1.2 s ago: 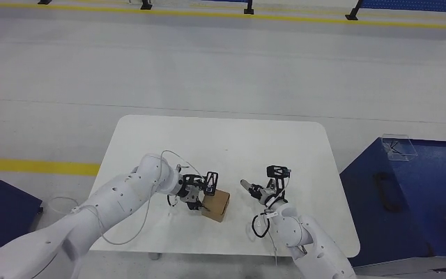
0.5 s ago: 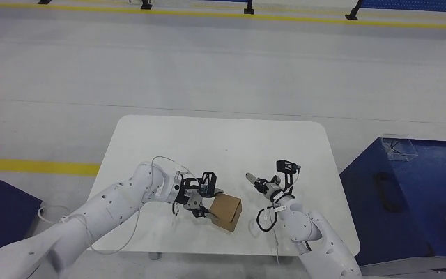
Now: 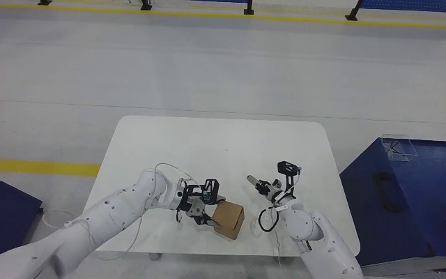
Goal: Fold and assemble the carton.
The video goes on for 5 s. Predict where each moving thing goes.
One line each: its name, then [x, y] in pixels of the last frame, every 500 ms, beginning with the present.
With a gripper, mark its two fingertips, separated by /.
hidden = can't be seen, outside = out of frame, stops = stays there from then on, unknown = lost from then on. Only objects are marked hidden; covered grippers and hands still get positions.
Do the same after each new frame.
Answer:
brown cardboard carton: [228, 220] [229, 201] [222, 203] [219, 199] [219, 199] [219, 199] [219, 198] [220, 197] [220, 194] stops
robot's left gripper: [224, 202]/[220, 227] [221, 187]/[223, 208] [212, 198]/[220, 207] [213, 175]/[222, 198] [243, 198]/[245, 222] [233, 189]/[233, 190] [233, 197]/[233, 197] [234, 193]/[234, 193] [235, 192]/[235, 193] [235, 188]/[235, 189] [237, 174]/[237, 174]

